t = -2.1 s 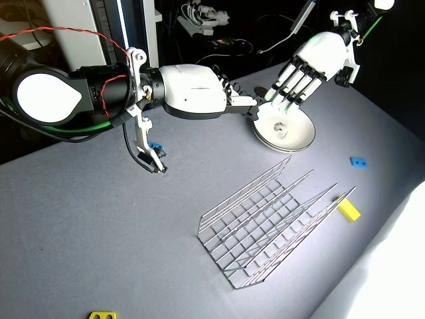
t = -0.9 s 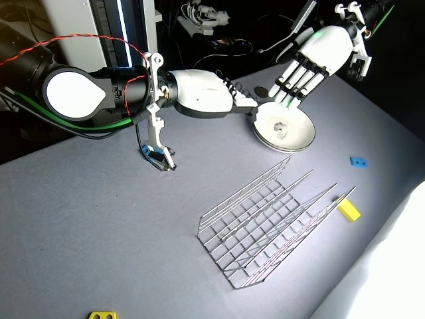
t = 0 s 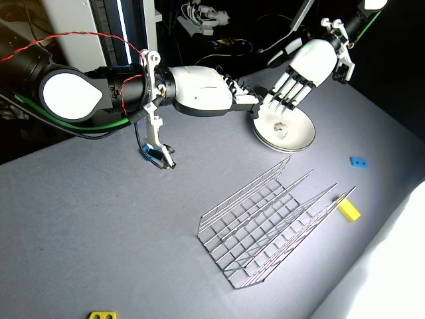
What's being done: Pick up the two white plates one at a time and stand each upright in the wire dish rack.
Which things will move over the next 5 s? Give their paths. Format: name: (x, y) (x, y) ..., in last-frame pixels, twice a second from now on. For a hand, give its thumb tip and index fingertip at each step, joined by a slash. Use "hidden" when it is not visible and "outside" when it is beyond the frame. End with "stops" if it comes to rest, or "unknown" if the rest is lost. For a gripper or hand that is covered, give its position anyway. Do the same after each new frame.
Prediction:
white plate: (284, 126) (284, 126) (284, 126) (284, 126) (284, 126) (284, 126) (280, 129) (275, 130) stops
left robot hand: (221, 106)/(262, 102) (223, 108)/(266, 106) (227, 110)/(269, 107) (231, 112)/(273, 109) (235, 115)/(282, 109) (239, 117)/(291, 110) (237, 131)/(297, 120) (248, 132)/(306, 116) (241, 139)/(295, 130) (252, 146)/(293, 133) (247, 145)/(279, 135)
right robot hand: (268, 66)/(264, 103) (272, 75)/(272, 114) (276, 76)/(277, 115) (280, 77)/(283, 117) (280, 77)/(283, 117) (281, 76)/(284, 117) (271, 82)/(274, 122) (264, 85)/(266, 126) stops

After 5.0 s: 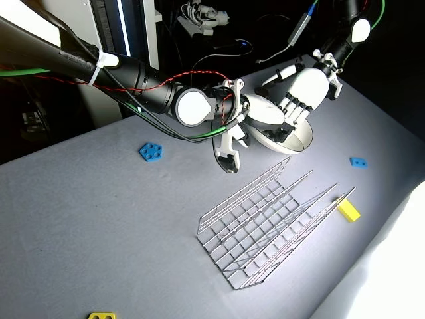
white plate: (274, 130) (274, 130) (275, 129) (279, 126) (291, 119) (309, 102) (322, 86) (342, 91) (340, 103) (333, 117) (328, 132)
left robot hand: (247, 145)/(279, 135) (248, 144)/(279, 135) (256, 141)/(280, 132) (264, 134)/(287, 125) (278, 119)/(304, 110) (292, 100)/(320, 90) (304, 84)/(334, 76) (326, 82)/(356, 82) (326, 90)/(355, 95) (321, 102)/(349, 110) (317, 116)/(346, 126)
right robot hand: (262, 86)/(267, 126) (262, 86)/(267, 126) (262, 86)/(269, 126) (271, 82)/(283, 122) (290, 65)/(301, 113) (309, 51)/(316, 102) (315, 48)/(321, 98) (311, 50)/(316, 101) (306, 53)/(312, 104) (302, 57)/(308, 107) (303, 60)/(307, 110)

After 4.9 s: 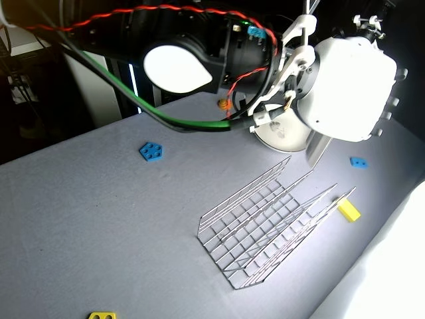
white plate: (328, 130) (327, 142) (321, 158) (320, 170) (308, 186) (292, 203) (276, 219) (269, 234) (271, 235) stops
left robot hand: (317, 114)/(346, 124) (316, 125)/(345, 134) (308, 142)/(340, 148) (304, 153)/(339, 160) (294, 167)/(326, 177) (282, 181)/(310, 195) (269, 195)/(293, 213) (263, 206)/(284, 227) (267, 205)/(287, 227) (269, 204)/(290, 225) (270, 203)/(292, 224)
right robot hand: (303, 60)/(307, 110) (303, 63)/(307, 112) (290, 74)/(301, 116) (287, 78)/(296, 119) (287, 79)/(296, 120) (288, 80)/(296, 120) (288, 80)/(296, 121) stops

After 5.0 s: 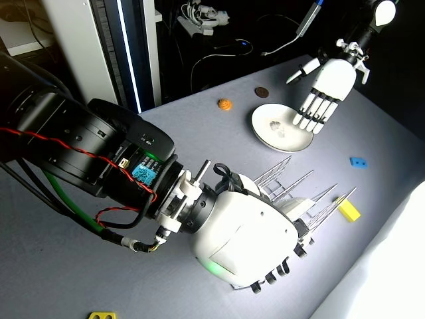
white plate: (282, 128) (282, 128) (282, 128) (286, 125) (291, 124) stops
left robot hand: (270, 203)/(292, 224) (281, 197)/(310, 231) (293, 186)/(340, 242) (296, 140)/(401, 208) (271, 132)/(396, 135) (258, 126)/(348, 98) (257, 126)/(324, 101) (257, 136)/(319, 118) (263, 138)/(319, 123) (269, 141)/(319, 128) (275, 142)/(318, 131)

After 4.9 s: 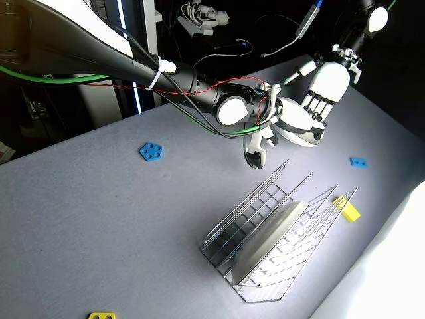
white plate: (292, 124) (292, 123) (292, 122) (292, 122) (295, 121) (299, 118) (307, 112) (310, 113) (308, 120) (308, 124) (309, 127)
left robot hand: (274, 144)/(319, 132) (277, 134)/(313, 128) (279, 125)/(307, 125) (282, 116)/(300, 122) (286, 107)/(305, 114) (290, 100)/(310, 106) (296, 96)/(318, 101) (300, 94)/(322, 103) (298, 96)/(319, 110) (299, 100)/(320, 113) (299, 104)/(320, 117)
right robot hand: (284, 84)/(294, 124) (290, 80)/(299, 125) (296, 76)/(305, 126) (302, 72)/(311, 127) (305, 61)/(315, 118) (306, 54)/(315, 111) (305, 54)/(313, 109) (302, 59)/(313, 108) (301, 61)/(313, 108) stops

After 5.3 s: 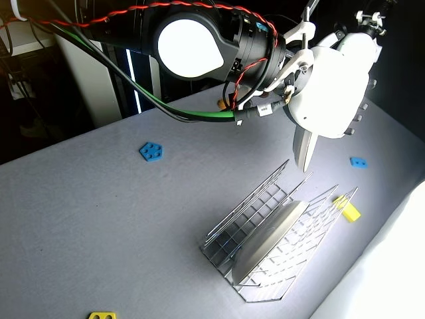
white plate: (309, 130) (302, 143) (295, 157) (292, 165) (293, 169) (293, 173) (287, 179) (286, 178) (287, 178) (284, 182) (283, 184)
left robot hand: (299, 106)/(321, 119) (293, 121)/(315, 133) (287, 136)/(309, 148) (286, 145)/(307, 156) (287, 149)/(308, 160) (288, 153)/(309, 164) (281, 158)/(304, 169) (280, 156)/(302, 167) (281, 156)/(303, 168) (279, 160)/(301, 172) (278, 163)/(299, 174)

